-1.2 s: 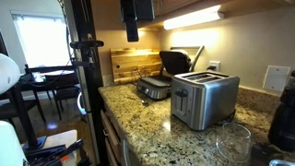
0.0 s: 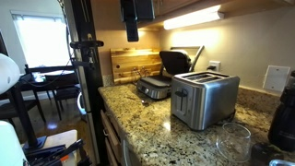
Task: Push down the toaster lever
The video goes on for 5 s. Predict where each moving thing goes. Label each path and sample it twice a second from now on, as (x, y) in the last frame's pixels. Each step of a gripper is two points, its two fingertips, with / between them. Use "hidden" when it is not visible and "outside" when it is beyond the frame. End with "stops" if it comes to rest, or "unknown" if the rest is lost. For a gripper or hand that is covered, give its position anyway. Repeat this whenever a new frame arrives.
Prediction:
gripper: (145, 21)/(134, 41) (147, 49)/(134, 54) (156, 63)/(143, 63) (160, 67)/(147, 66) (160, 70)/(147, 67) (166, 75)/(152, 71) (165, 77)/(158, 74) (172, 79)/(162, 76) (174, 80)/(163, 76) (177, 81)/(163, 76) (180, 88)/(167, 82)

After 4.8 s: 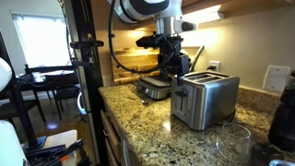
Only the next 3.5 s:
black toaster lever: (181, 94) (181, 94) (181, 94) (181, 98) (181, 105) stops
gripper: (180, 85)/(166, 79) (180, 89)/(171, 85) (177, 92)/(175, 91) (178, 97)/(177, 96) (177, 106)/(177, 106) (177, 105)/(177, 105) (176, 90)/(176, 90) (174, 76)/(170, 74)

